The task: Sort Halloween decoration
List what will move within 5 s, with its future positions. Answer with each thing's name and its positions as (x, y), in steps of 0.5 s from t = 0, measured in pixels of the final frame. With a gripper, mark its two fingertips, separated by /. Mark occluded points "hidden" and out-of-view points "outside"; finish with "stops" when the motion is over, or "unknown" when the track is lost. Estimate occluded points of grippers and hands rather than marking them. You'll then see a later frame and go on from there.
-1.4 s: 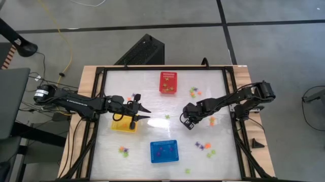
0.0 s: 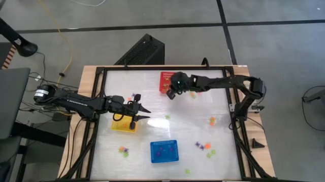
robot's left gripper: (151, 113)/(150, 117) (150, 113)/(150, 117) (152, 113)/(152, 116) (164, 122)/(164, 126) (152, 102)/(153, 106) (137, 92)/(139, 95) (135, 95)/(137, 97) (137, 96)/(137, 96) (154, 108)/(154, 108) (146, 96)/(147, 98) (147, 95)/(149, 99)
robot's right gripper: (169, 86)/(170, 85) (172, 91)/(174, 86) (183, 110)/(183, 103) (191, 112)/(190, 104) (190, 106)/(189, 99) (190, 105)/(190, 98) (190, 104)/(189, 97) (189, 103)/(189, 96) (188, 97)/(189, 90) (183, 92)/(183, 85) (182, 89)/(183, 82)

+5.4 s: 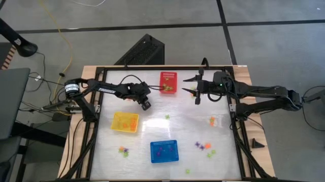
purple toy spider: hidden (157, 118) (157, 118) hidden hidden hidden hidden hidden hidden (162, 151) (162, 151)
robot's left gripper: (145, 100)/(145, 100) (155, 107)/(155, 107) (159, 115)/(159, 119) (161, 113)/(161, 120) (159, 115)/(159, 122) (157, 117)/(157, 119) (160, 115)/(160, 115) (165, 141)/(165, 141) (168, 147)/(168, 148) (162, 142)/(161, 146) (135, 144)/(135, 148)

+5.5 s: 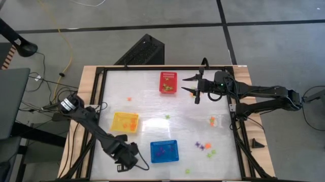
robot's left gripper: (126, 154)/(126, 157) (127, 153)/(127, 156) (125, 154)/(126, 157) (124, 155)/(124, 156) (125, 157)/(125, 157) (131, 158)/(131, 161) (127, 155)/(128, 161) (126, 154)/(127, 160) (127, 154)/(127, 159) (130, 154)/(130, 154) (144, 150)/(144, 150)

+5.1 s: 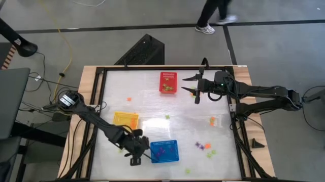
robot's left gripper: (145, 151)/(145, 151) (142, 153)/(141, 157) (142, 156)/(141, 163) (138, 156)/(137, 163) (138, 155)/(137, 160) (140, 157)/(140, 157) (140, 143)/(140, 143) (156, 108)/(156, 108) (167, 78)/(167, 78) (166, 73)/(168, 77) (157, 93)/(158, 98)
robot's right gripper: (181, 87)/(182, 80) (181, 87)/(182, 80) (181, 87)/(182, 80) (181, 87)/(182, 80) (181, 87)/(182, 80) (181, 87)/(182, 80) (181, 93)/(182, 86) (183, 108)/(184, 101) (185, 112)/(187, 105) (186, 114)/(187, 107) (182, 94)/(184, 86)

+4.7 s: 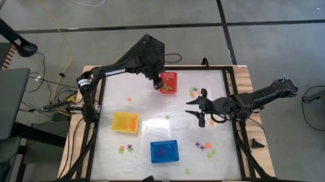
robot's left gripper: (160, 77)/(162, 81) (158, 101)/(159, 105) (151, 103)/(152, 107) (144, 103)/(145, 108) (142, 133)/(140, 138) (131, 146)/(129, 150) (124, 145)/(122, 149) (123, 146)/(122, 150) (123, 147)/(122, 150) (123, 151)/(123, 151) (126, 141)/(126, 141)
robot's right gripper: (185, 110)/(186, 102) (182, 87)/(184, 78) (171, 86)/(173, 78) (178, 90)/(179, 82) (180, 103)/(179, 95) (181, 113)/(180, 104) (185, 125)/(182, 117) (178, 110)/(179, 103) (176, 100)/(178, 94) (175, 98)/(178, 92) (175, 98)/(178, 92)

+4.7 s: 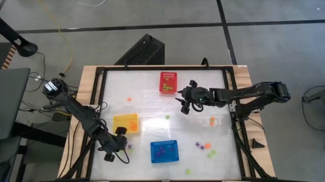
robot's left gripper: (125, 150)/(125, 150) (131, 132)/(131, 132) (128, 121)/(128, 121) (129, 119)/(129, 121) (151, 121)/(150, 124) (148, 105)/(147, 108) (137, 99)/(136, 102) (132, 98)/(131, 102) (132, 99)/(131, 103) (133, 99)/(132, 103) (134, 100)/(134, 103)
robot's right gripper: (175, 98)/(178, 92) (175, 98)/(177, 91) (175, 98)/(177, 91) (175, 99)/(177, 93) (184, 103)/(186, 98) (202, 117)/(207, 114) (203, 135)/(209, 134) (208, 147)/(210, 141) (213, 150)/(212, 143) (209, 148)/(209, 147) (206, 148)/(208, 145)

